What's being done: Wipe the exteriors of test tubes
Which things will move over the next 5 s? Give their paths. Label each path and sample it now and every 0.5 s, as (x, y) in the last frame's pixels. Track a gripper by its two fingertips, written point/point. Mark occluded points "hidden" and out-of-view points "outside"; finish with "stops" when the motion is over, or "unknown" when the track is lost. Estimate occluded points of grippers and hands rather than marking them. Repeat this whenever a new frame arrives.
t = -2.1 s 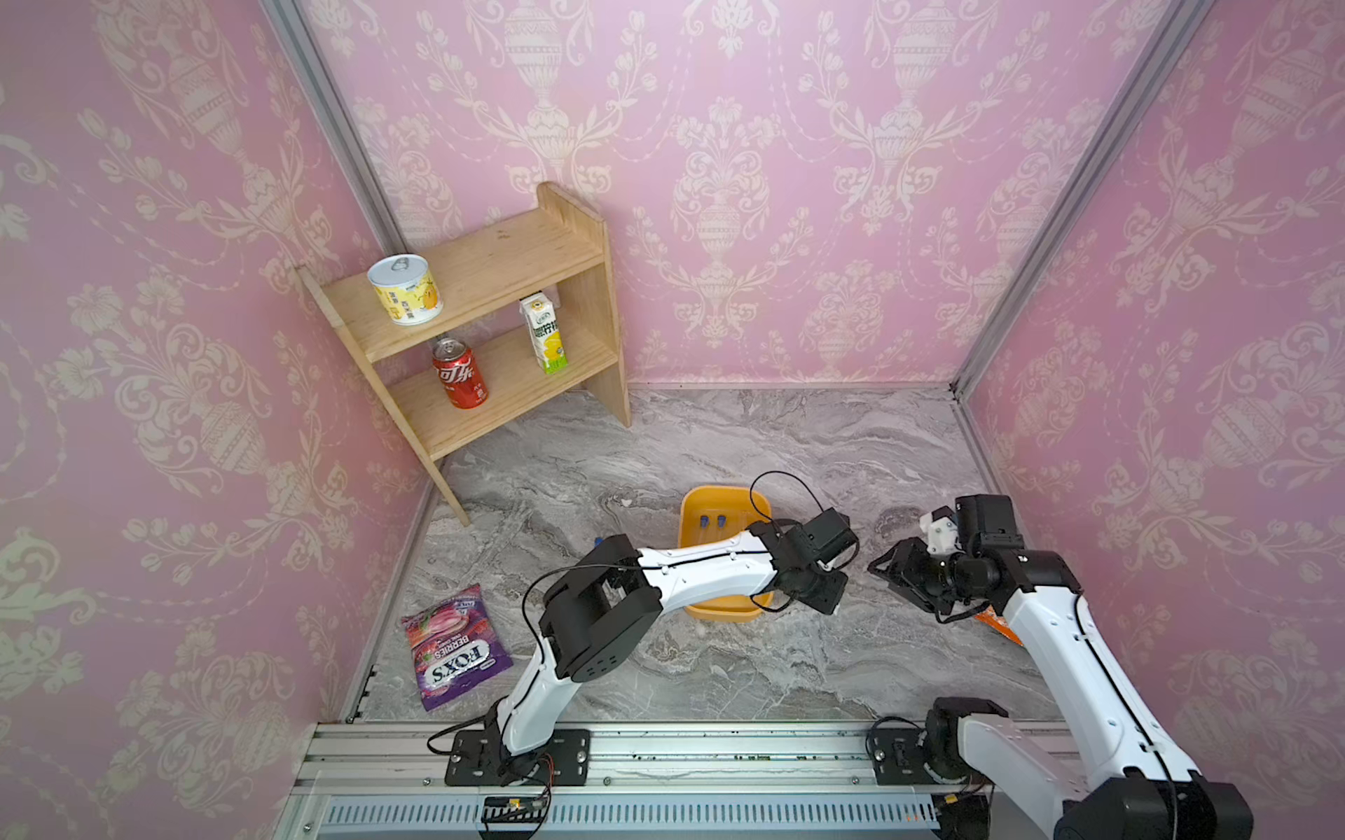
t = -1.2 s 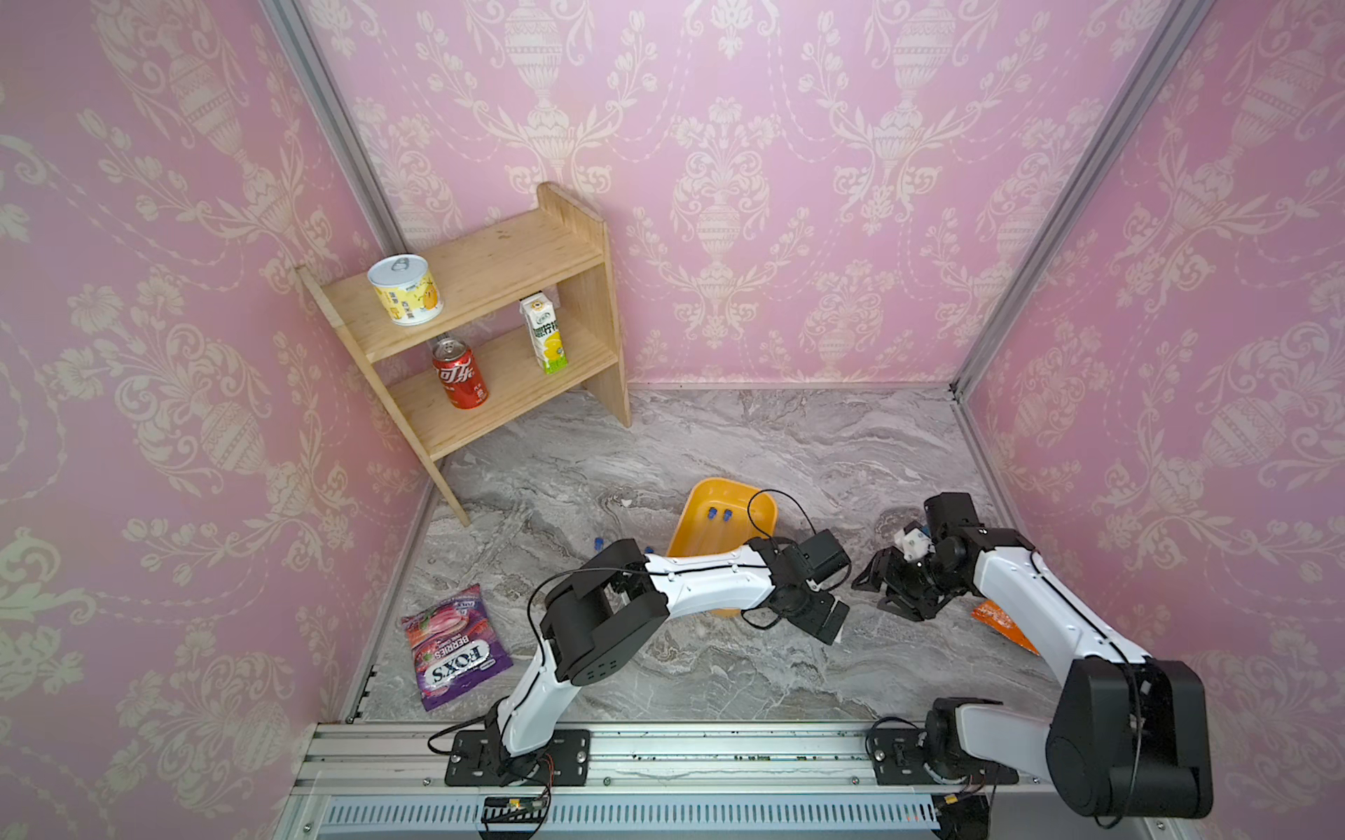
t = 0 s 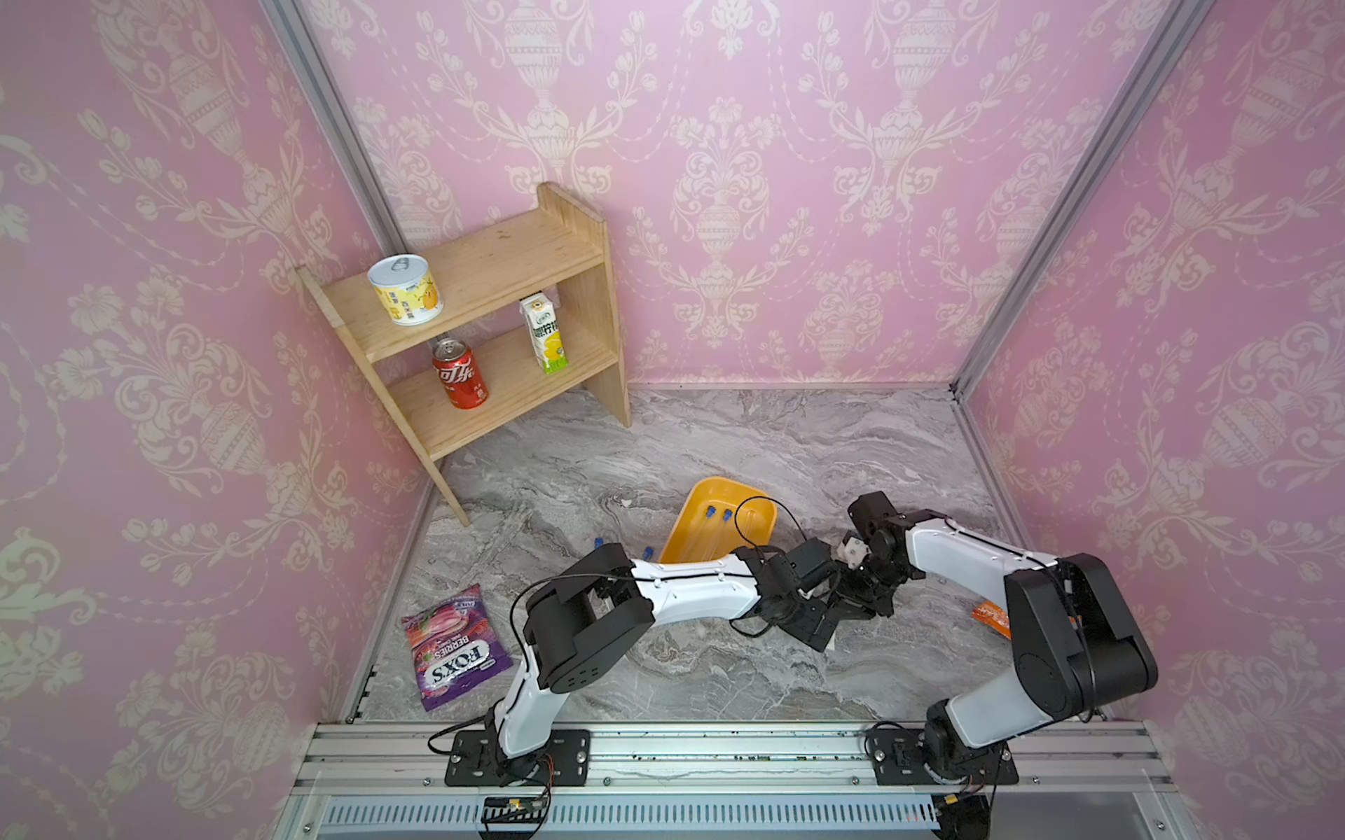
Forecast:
white wipe: (822, 626) (822, 626) hidden (822, 626) (822, 626) (818, 624) (824, 609) (837, 598) stops
robot's left gripper: (780, 606)/(828, 634) (779, 606)/(827, 634) (800, 595)/(850, 625) (709, 539)/(760, 553) (617, 549)/(670, 546) (609, 549)/(662, 544) (604, 553)/(654, 544) (605, 532)/(643, 528) (582, 537)/(613, 534) (585, 544)/(606, 542) (590, 544)/(606, 543)
robot's right gripper: (825, 613)/(834, 616) (825, 614)/(826, 614) (826, 613)/(826, 613) (826, 598)/(846, 604) (815, 612)/(839, 613) (814, 612)/(818, 612) (821, 598)/(823, 598) (837, 581)/(839, 582) (826, 583)/(828, 583) stops

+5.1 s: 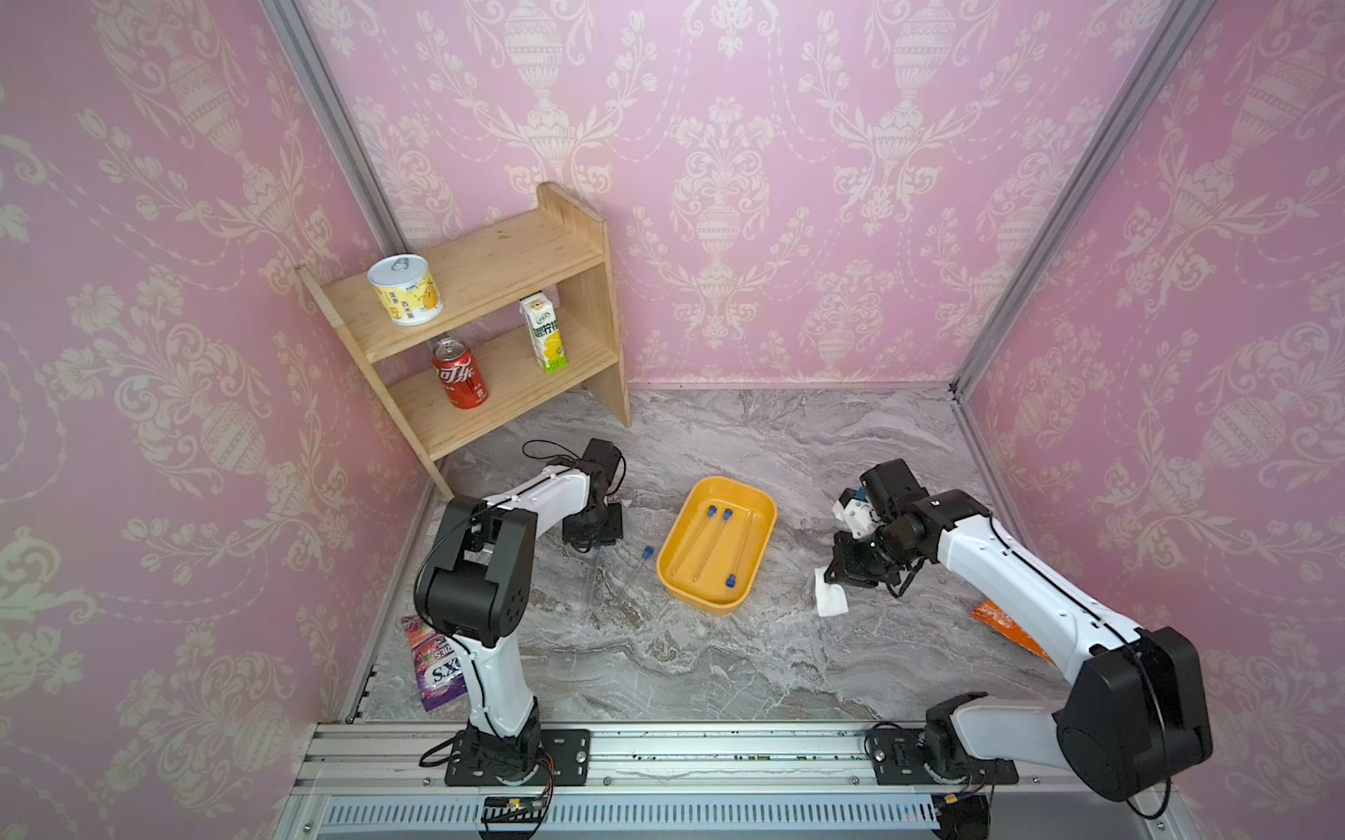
white wipe: (830, 592) (830, 594) (828, 593) (824, 590) (796, 575) (744, 547) (717, 527) (715, 527) (718, 538) (722, 548) (724, 533)
clear test tube with blue cap: (599, 582) (599, 582) (599, 582) (599, 581) (619, 574) (671, 558) (698, 549) (704, 546) stops
robot's left gripper: (591, 544)/(606, 543) (593, 545)/(605, 544) (594, 547)/(603, 546) (595, 547)/(603, 547) (609, 512)/(617, 511) (674, 504)/(682, 503) (695, 498)/(703, 497) (703, 497)/(710, 496) stops
robot's right gripper: (826, 578)/(828, 578) (827, 581)/(828, 581) (825, 579)/(827, 580) (825, 579)/(827, 579) (797, 558)/(799, 559) (733, 530)/(735, 530) (716, 512)/(718, 513) (717, 506)/(718, 507) (724, 542)/(726, 543) (725, 556)/(727, 557) (722, 505)/(724, 506)

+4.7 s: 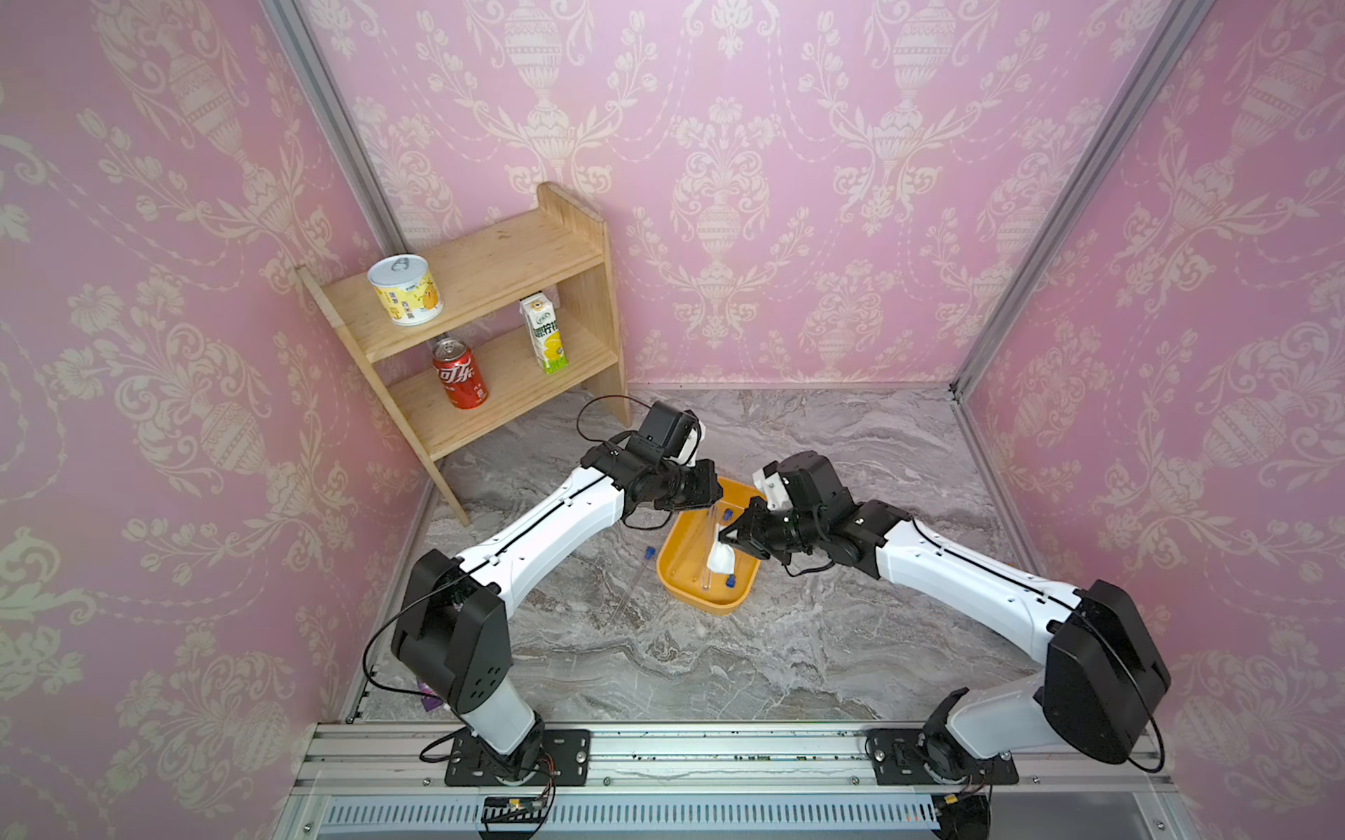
white wipe: (723, 552) (725, 521) (734, 543) (739, 553) (741, 535) (746, 517) (745, 530) (746, 552) (750, 563) (752, 527) (748, 528)
clear test tube with blue cap: (710, 544) (712, 544) (718, 544) (724, 544) (731, 543) stops
robot's right gripper: (720, 535)/(721, 536) (724, 504)/(726, 506) (740, 542)/(741, 543) (741, 537)/(743, 538) (744, 518)/(745, 520) (747, 497)/(748, 498) (747, 513)/(748, 514) (749, 540)/(750, 541) (750, 547)/(751, 548) (750, 507)/(751, 509) (744, 509)/(745, 510)

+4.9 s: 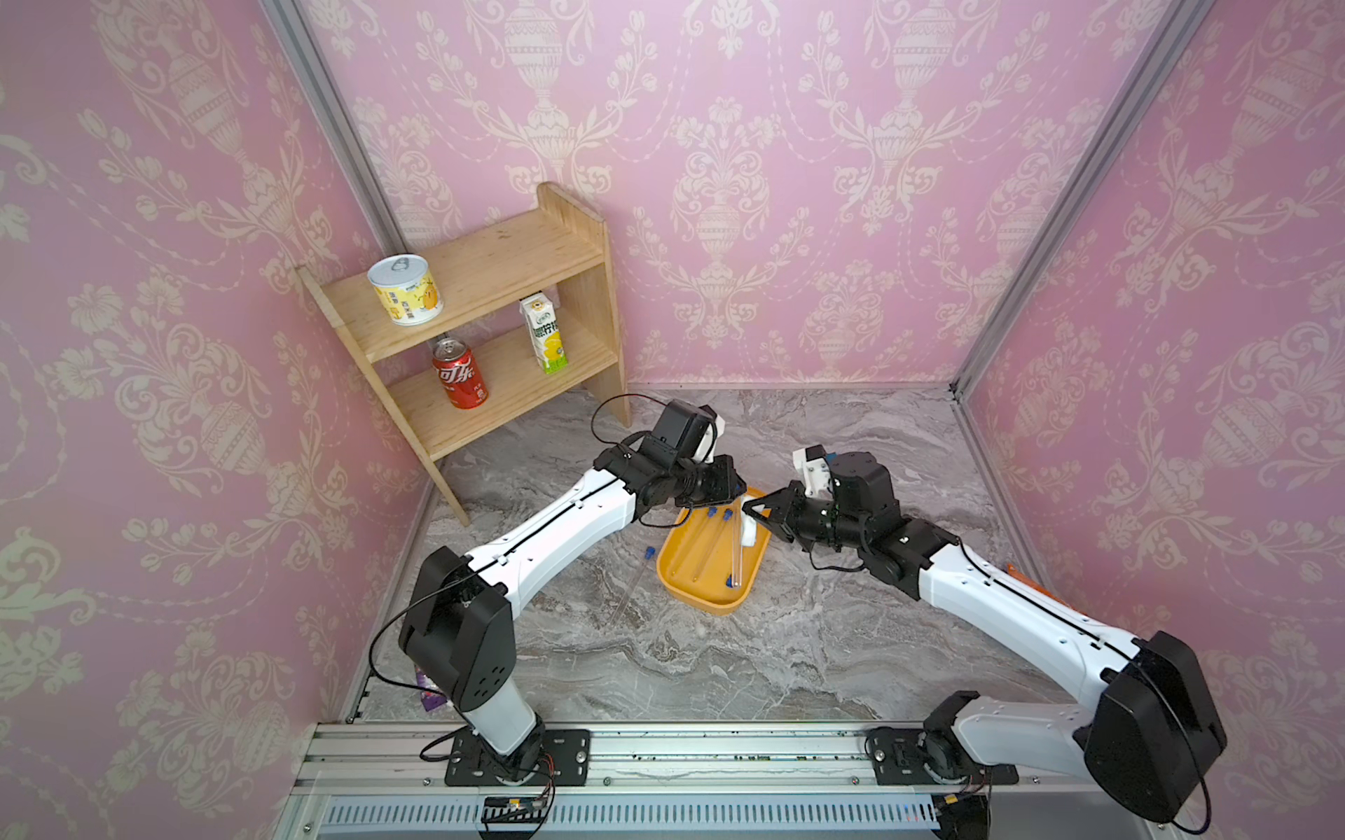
white wipe: (748, 523) (746, 558) (746, 571) (753, 530) (754, 515) (753, 517) (742, 491) (735, 500) (729, 508) (731, 503) (730, 490)
clear test tube with blue cap: (740, 540) (740, 540) (740, 540) (740, 540) (740, 539) (742, 531) (736, 508) (732, 504) stops
robot's left gripper: (737, 490)/(744, 488) (737, 490)/(744, 488) (737, 490)/(744, 488) (738, 490)/(745, 488) (738, 490)/(745, 488) (741, 487)/(748, 486) (727, 463)/(734, 461) (720, 452)/(726, 450) stops
robot's right gripper: (744, 506)/(745, 507) (741, 545)/(742, 546) (740, 559)/(742, 559) (751, 513)/(752, 514) (756, 502)/(757, 503) (762, 501)/(763, 502) (752, 478)/(753, 479) (738, 468)/(739, 469) (739, 498)/(740, 499) (749, 514)/(750, 515) (736, 464)/(737, 465)

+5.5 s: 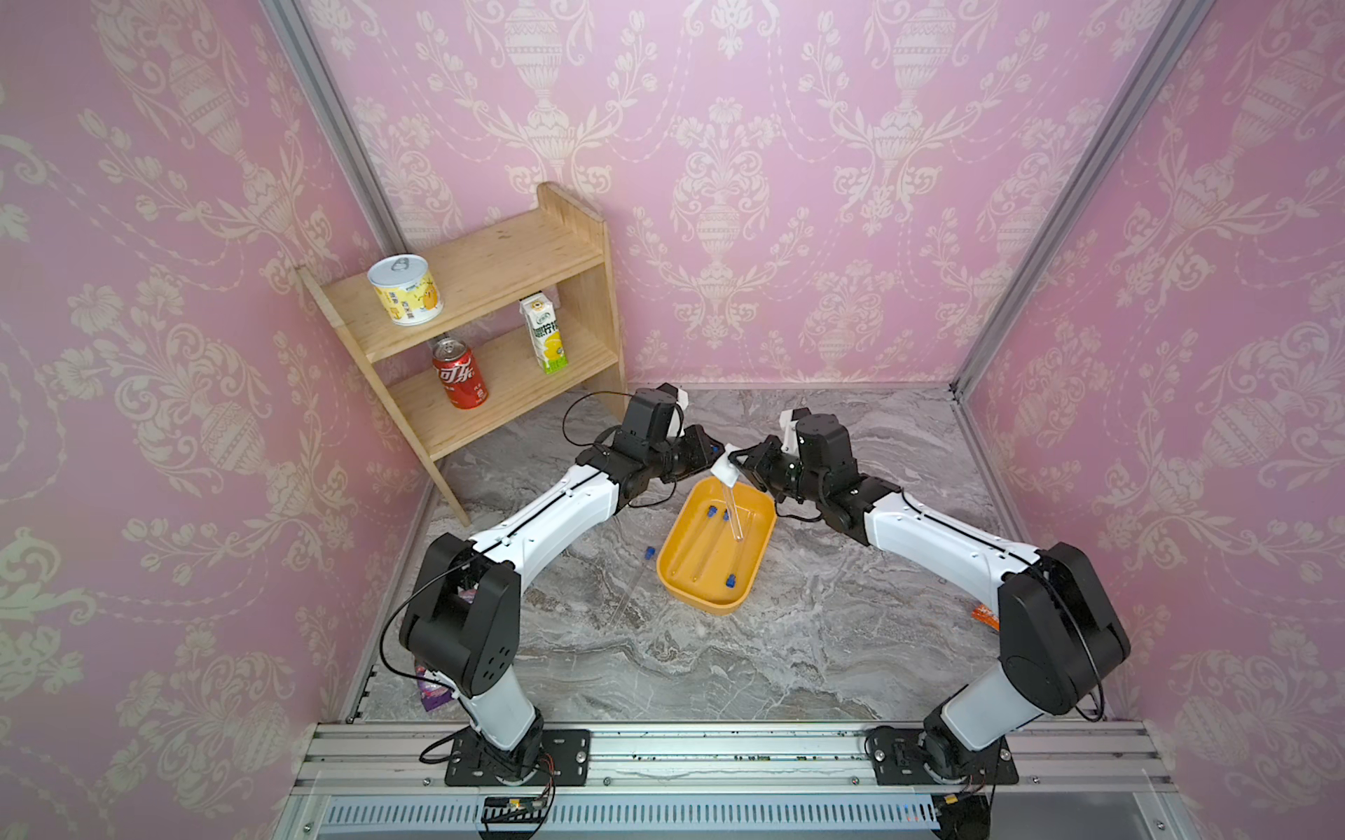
white wipe: (727, 466) (737, 510) (742, 523) (730, 474) (738, 489) (757, 554) (759, 548) (755, 514) (749, 483) (747, 472) (760, 521)
robot's right gripper: (731, 455)/(732, 456) (745, 494)/(746, 495) (748, 508)/(749, 509) (731, 454)/(732, 455) (740, 478)/(741, 479) (759, 540)/(760, 541) (762, 533)/(763, 534) (762, 506)/(763, 507) (755, 466)/(756, 467) (751, 453)/(751, 454) (761, 509)/(762, 511)

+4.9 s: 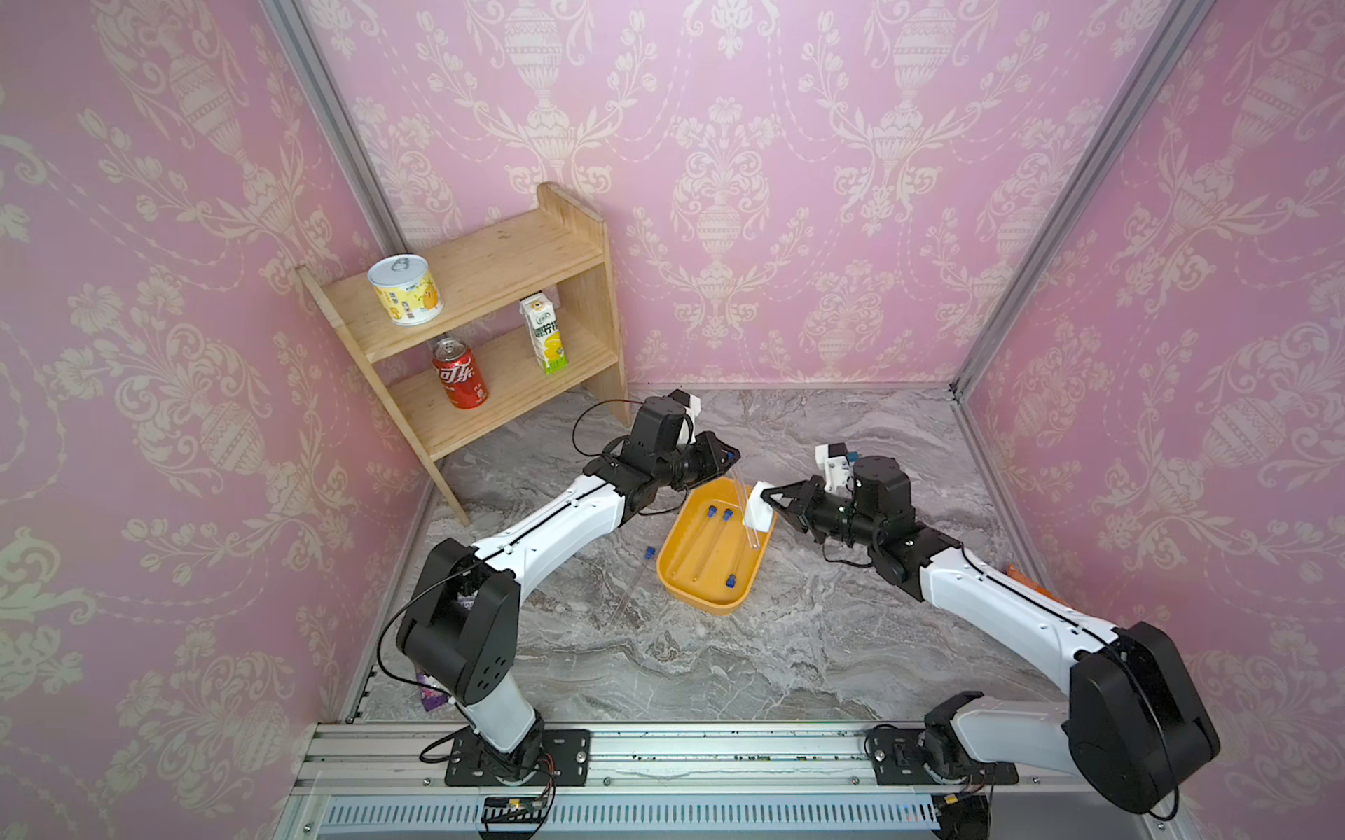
white wipe: (759, 506) (762, 540) (758, 496) (752, 470) (751, 495) (751, 541) (770, 560) (804, 562) (838, 564) (846, 571) (848, 576)
clear test tube with blue cap: (746, 502) (748, 500) (748, 500) (748, 501) (748, 500) (750, 500) (747, 510) (741, 527) (735, 545) stops
robot's left gripper: (732, 457)/(738, 455) (734, 456)/(739, 453) (735, 454)/(740, 451) (734, 457)/(740, 454) (734, 457)/(740, 454) (735, 452)/(741, 449) (724, 466)/(730, 463) (708, 493)/(715, 492) (729, 508)/(736, 508) stops
robot's right gripper: (762, 493)/(763, 494) (770, 536)/(771, 537) (765, 491)/(766, 492) (748, 450)/(748, 451) (751, 478)/(752, 479) (743, 545)/(744, 546) (784, 533)/(786, 534) (835, 538)/(836, 539) (847, 550)/(848, 551) (852, 557)/(853, 559) (854, 561)/(855, 563)

